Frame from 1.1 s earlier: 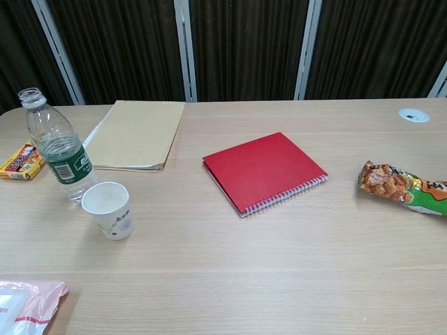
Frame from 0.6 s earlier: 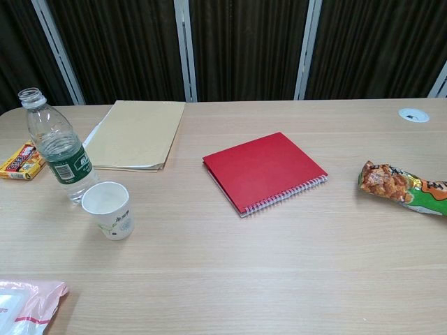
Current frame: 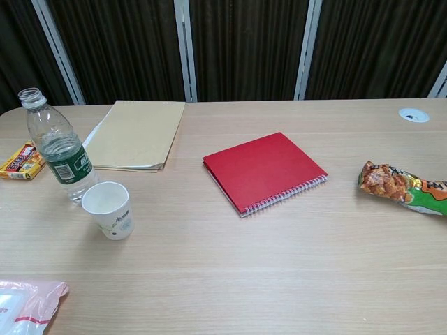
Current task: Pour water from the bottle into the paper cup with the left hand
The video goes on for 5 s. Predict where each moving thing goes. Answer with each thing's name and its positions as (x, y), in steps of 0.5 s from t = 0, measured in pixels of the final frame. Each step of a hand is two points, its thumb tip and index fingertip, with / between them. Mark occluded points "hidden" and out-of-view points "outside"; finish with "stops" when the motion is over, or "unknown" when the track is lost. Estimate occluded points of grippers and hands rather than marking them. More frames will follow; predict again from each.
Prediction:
clear plastic water bottle with green label: (61, 149) (61, 149) (61, 149) (64, 149) (68, 147) (67, 130) (63, 100) (42, 124) (36, 151) (43, 159) (49, 156)
left robot hand: outside (43, 172)/(38, 114) (71, 172)/(70, 119) (84, 163)/(84, 117) (92, 153)/(98, 133) (91, 134)/(92, 121) (88, 110)/(90, 96) (59, 146)/(71, 120) (48, 174)/(66, 135) (53, 180)/(73, 143) (55, 177)/(79, 141)

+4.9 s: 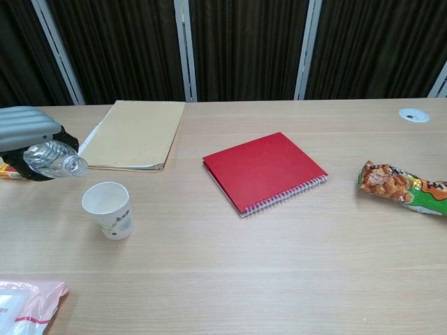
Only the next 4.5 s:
clear plastic water bottle with green label: (47, 157) (51, 153) (47, 149) (47, 142) (50, 121) (67, 117) (82, 131) (86, 142) stops
left robot hand: (55, 178)/(78, 142) (54, 173)/(81, 138) (51, 169)/(77, 133) (59, 163)/(77, 128) (72, 135)/(78, 113) (92, 124)/(91, 109) (109, 144)/(105, 122) (110, 149)/(110, 124) (87, 142)/(94, 96) outside

